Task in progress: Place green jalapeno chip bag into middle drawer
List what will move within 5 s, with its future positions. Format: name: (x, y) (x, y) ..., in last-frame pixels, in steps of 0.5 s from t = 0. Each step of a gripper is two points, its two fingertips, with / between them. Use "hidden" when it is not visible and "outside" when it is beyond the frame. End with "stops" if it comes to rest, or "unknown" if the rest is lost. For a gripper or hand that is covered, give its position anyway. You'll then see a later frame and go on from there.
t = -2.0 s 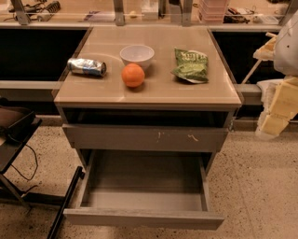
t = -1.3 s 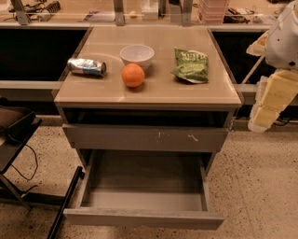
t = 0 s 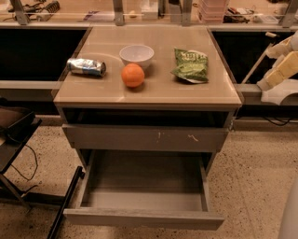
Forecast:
robot gripper with yellow fingers: (261, 87)/(267, 53) (255, 68)/(264, 33) (251, 59)/(259, 22) (243, 51)/(251, 17) (223, 38)/(240, 11) (213, 45)/(230, 12) (205, 54)/(224, 16) (204, 58)/(222, 20) (196, 67)/(210, 31) (189, 76)/(199, 42) (186, 76)/(193, 49)

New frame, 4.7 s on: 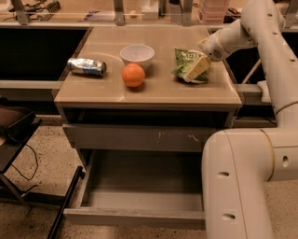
green jalapeno chip bag: (191, 66) (192, 64) (194, 62) (195, 61) (196, 60) (216, 48) (248, 32) (274, 23) (274, 28) (281, 44) (288, 60)
robot gripper with yellow fingers: (186, 79)/(195, 46) (186, 75)/(192, 51) (185, 71)/(190, 56) (185, 67)/(188, 60) (188, 65)/(191, 58) (208, 48)/(212, 40) (240, 30)/(244, 23) (265, 19)/(269, 13) (265, 22)/(270, 17) (275, 44)/(280, 38) (286, 65)/(290, 59)

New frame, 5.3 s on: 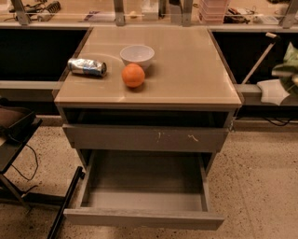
green jalapeno chip bag: (292, 71) (270, 114) (247, 157) (232, 165) (217, 173) (199, 179) (173, 182) (165, 178) (168, 176) (172, 177) (173, 180)
robot gripper with yellow fingers: (292, 80)/(296, 73) (262, 122)/(267, 114) (231, 164)/(237, 155) (219, 170)/(224, 161) (207, 176)/(212, 167) (190, 180)/(195, 172) (164, 183)/(169, 174) (156, 179)/(161, 171) (159, 177)/(164, 169) (162, 178)/(167, 171) (163, 181)/(167, 174)

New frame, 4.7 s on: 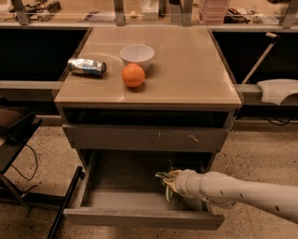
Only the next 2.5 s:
robot gripper with yellow fingers: (163, 181)/(168, 174) (162, 181)/(167, 174) (163, 181)/(168, 174) (163, 181)/(168, 175) (162, 184)/(171, 174) (160, 187)/(176, 172)

